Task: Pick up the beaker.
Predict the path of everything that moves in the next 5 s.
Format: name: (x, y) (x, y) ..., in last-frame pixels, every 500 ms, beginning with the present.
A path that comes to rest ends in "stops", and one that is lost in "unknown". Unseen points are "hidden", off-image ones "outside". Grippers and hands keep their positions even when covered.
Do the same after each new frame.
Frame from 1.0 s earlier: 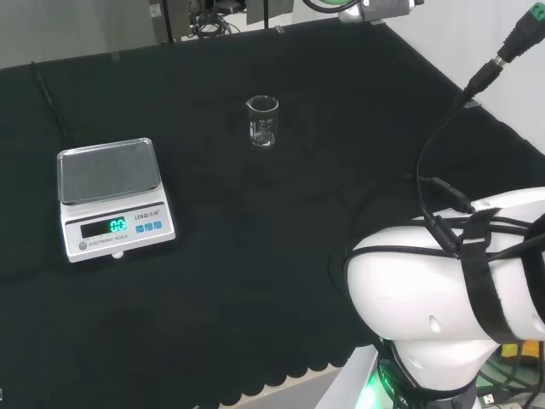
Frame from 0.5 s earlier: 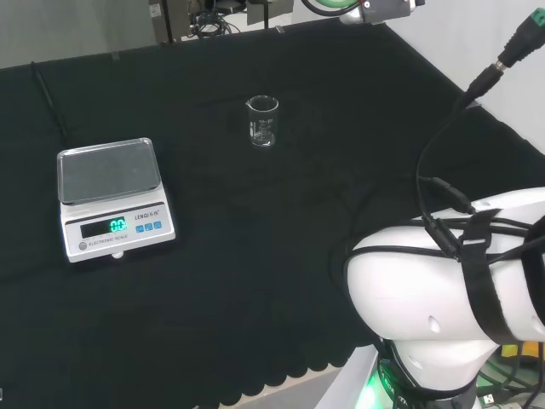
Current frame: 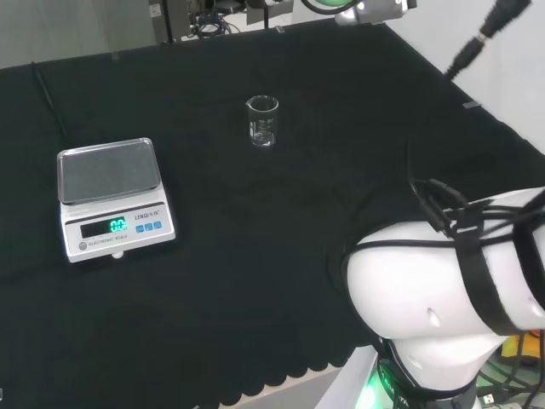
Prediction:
robot's hand: outside outside (257, 9) (238, 43) (237, 68) (244, 80) (248, 83) (252, 98) (251, 108) (262, 119) (258, 125)

